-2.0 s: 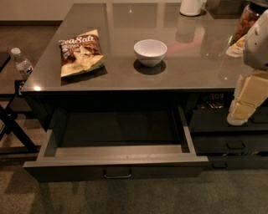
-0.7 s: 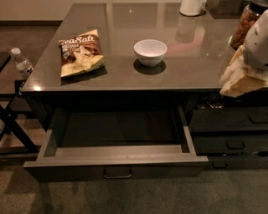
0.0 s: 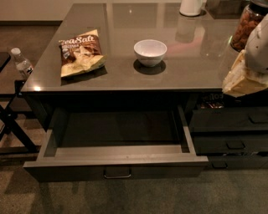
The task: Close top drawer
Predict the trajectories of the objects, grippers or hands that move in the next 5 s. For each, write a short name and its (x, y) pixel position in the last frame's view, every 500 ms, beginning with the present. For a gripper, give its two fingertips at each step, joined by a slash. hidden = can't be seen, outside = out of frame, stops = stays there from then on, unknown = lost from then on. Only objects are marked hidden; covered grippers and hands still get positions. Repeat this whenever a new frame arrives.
robot gripper with yellow fingers: (224, 84)/(224, 90) (218, 117)/(218, 122) (213, 135)/(214, 141) (209, 147)/(210, 152) (196, 165)/(196, 171) (185, 178)/(186, 183) (183, 182)/(183, 188) (179, 179)/(180, 184) (173, 171)/(174, 175) (172, 168)/(173, 173) (172, 168)/(173, 173)

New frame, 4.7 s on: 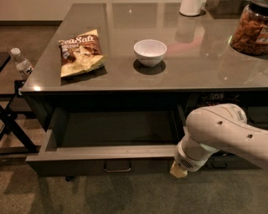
dark gray drawer with metal handle: (117, 136) (117, 136) (118, 128) (118, 120) stops
robot gripper with yellow fingers: (172, 168)/(173, 173) (172, 168)/(173, 173) (176, 155)/(170, 184) (179, 141)/(166, 196) (178, 148)/(168, 189) (174, 161)/(171, 178) (169, 158)/(169, 164) (165, 148)/(165, 153) (162, 144)/(163, 149) (160, 140)/(161, 144) (159, 138)/(160, 143)

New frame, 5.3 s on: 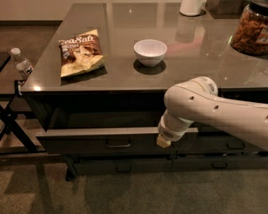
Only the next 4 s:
dark gray drawer with metal handle: (118, 119) (118, 116) (119, 107) stops
robot gripper with yellow fingers: (159, 138)/(160, 143) (162, 125)/(155, 157) (165, 117)/(153, 163) (163, 126)/(156, 155) (160, 138)/(160, 145) (156, 132)/(157, 136) (149, 122)/(150, 127) stops

